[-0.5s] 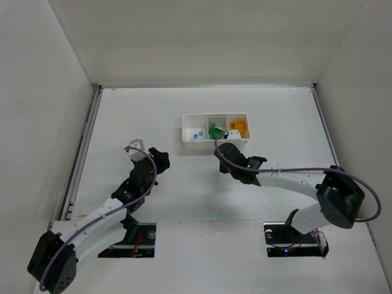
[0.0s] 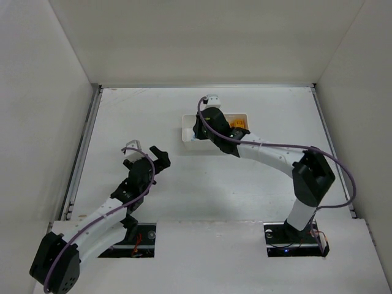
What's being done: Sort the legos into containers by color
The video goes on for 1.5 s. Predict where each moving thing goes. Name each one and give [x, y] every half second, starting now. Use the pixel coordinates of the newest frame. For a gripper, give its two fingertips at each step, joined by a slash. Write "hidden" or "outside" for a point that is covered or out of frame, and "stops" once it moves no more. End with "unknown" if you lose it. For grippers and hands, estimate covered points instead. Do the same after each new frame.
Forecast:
robot's right gripper: [195, 128]/[197, 128] [192, 128]/[201, 128] [238, 140]/[257, 142] [275, 152]/[291, 163]

